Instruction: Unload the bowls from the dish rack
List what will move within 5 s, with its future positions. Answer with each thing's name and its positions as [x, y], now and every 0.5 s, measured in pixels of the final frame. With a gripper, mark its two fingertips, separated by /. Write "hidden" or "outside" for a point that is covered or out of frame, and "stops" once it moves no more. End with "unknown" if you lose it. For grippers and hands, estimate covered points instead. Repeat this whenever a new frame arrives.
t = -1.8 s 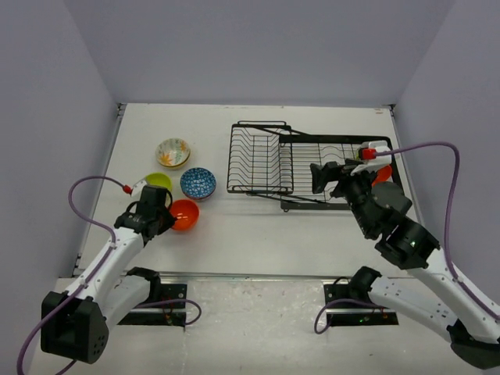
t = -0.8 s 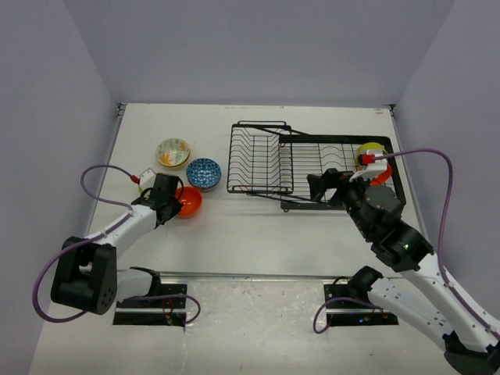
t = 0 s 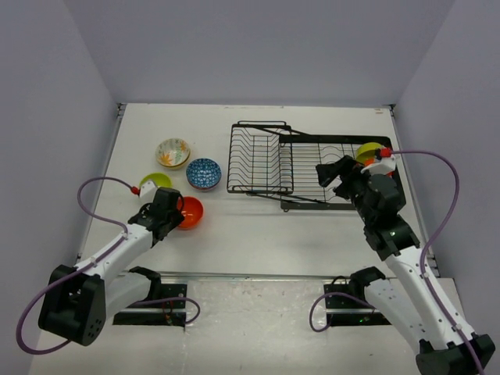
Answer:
orange bowl: [375, 173] [375, 173] [375, 173] [375, 173] [375, 173] [375, 173] [373, 168] [370, 165] [371, 155] [337, 139] [292, 182]
robot's left gripper: [170, 220]/[177, 215] [161, 214]/[184, 200] [127, 168]/[158, 157] [118, 187]/[149, 175] [123, 186]/[154, 175] [125, 184]/[155, 174] [126, 183]/[157, 173] [127, 183]/[157, 173] [127, 183]/[157, 173] [131, 179]/[162, 171] [217, 158]/[244, 165]
robot's right gripper: [319, 166]/[341, 174] [348, 158]/[361, 177] [378, 161]/[381, 185] [375, 155]/[377, 177] [377, 158]/[377, 166] [375, 158]/[375, 160] [374, 157]/[374, 157] [371, 157]/[371, 157] [370, 153]/[370, 154] [333, 139]/[334, 139] [255, 220]/[255, 219]

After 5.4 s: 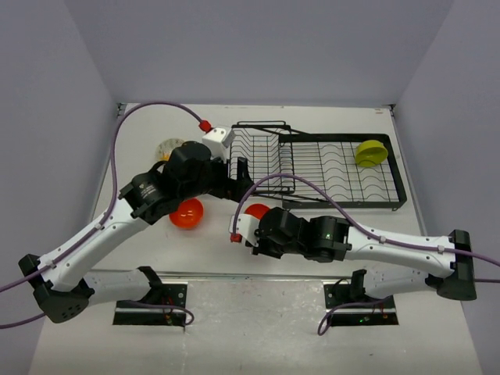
orange bowl: [258, 219] [263, 207] [244, 197] [171, 188] [180, 199] [186, 207] [189, 207] stops
robot's left gripper: [228, 177]/[255, 186] [242, 198]/[254, 203] [238, 197]/[239, 197] [155, 192]/[156, 192] [170, 205]/[170, 205] [172, 209]/[173, 209] [170, 210]/[176, 207] [172, 208]/[173, 208] [173, 208]/[173, 208] [140, 189]/[166, 178] [119, 188]/[148, 177]
robot's right gripper: [257, 242]/[257, 241] [257, 228]/[257, 227] [250, 234]/[254, 215] [276, 214]/[300, 187] [283, 210]/[310, 188] [280, 210]/[306, 189] [281, 208]/[308, 188] [279, 209]/[305, 188] [284, 198]/[311, 182] [324, 156]/[348, 166] [367, 138]/[367, 161]

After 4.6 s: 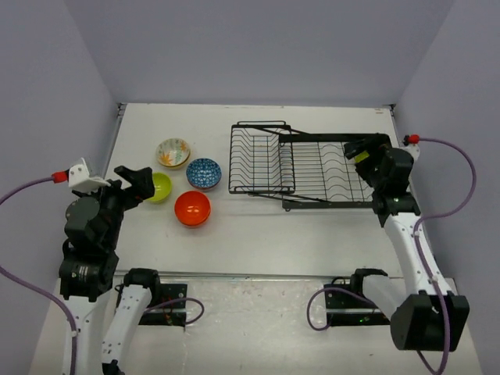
lime green bowl: [371, 153] [371, 153] [371, 153] [371, 153] [371, 153] [367, 147] [353, 123] [306, 165] [269, 218] [273, 216] [214, 178]
robot's left gripper: [121, 179]/[149, 168] [119, 188]/[149, 177] [125, 186]/[154, 177] [126, 185]/[156, 177] [127, 185]/[157, 177] [129, 185]/[158, 178] [133, 182]/[162, 176] [178, 136]/[206, 137] [252, 187]/[275, 203] [260, 207]/[262, 208] [240, 192]/[240, 192]
robot's right gripper: [345, 145]/[361, 163] [369, 139]/[367, 162] [373, 139]/[370, 154] [373, 143]/[372, 145] [372, 143]/[372, 143] [371, 140]/[370, 140] [369, 118]/[369, 118] [268, 179]/[268, 178] [267, 251]/[267, 250] [268, 240]/[268, 239] [260, 243]/[269, 210]

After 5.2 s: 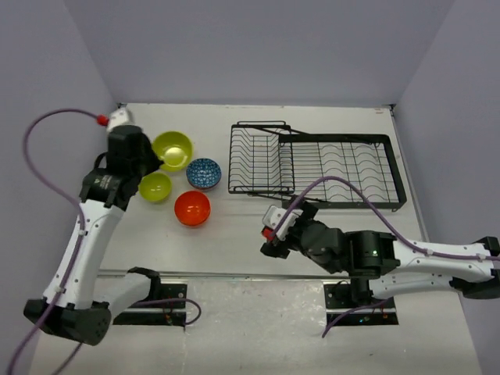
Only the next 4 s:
lime green bowl: [172, 151] [147, 172] [149, 176] [154, 182] [156, 183] stops
robot's left gripper: [156, 156]/[156, 156] [136, 183]/[136, 183] [133, 188]/[133, 188] [141, 191]/[141, 190] [141, 190]/[143, 188] [144, 190]/[144, 190] [140, 195]/[148, 187] [103, 178]/[131, 161] [92, 202]/[128, 193]
robot's right gripper: [267, 231]/[284, 201] [295, 218]/[322, 197] [287, 227]/[312, 204] [282, 234]/[304, 209] [280, 237]/[302, 211] [279, 238]/[301, 212] [279, 238]/[300, 213] [319, 186]/[351, 182] [374, 201]/[405, 202]

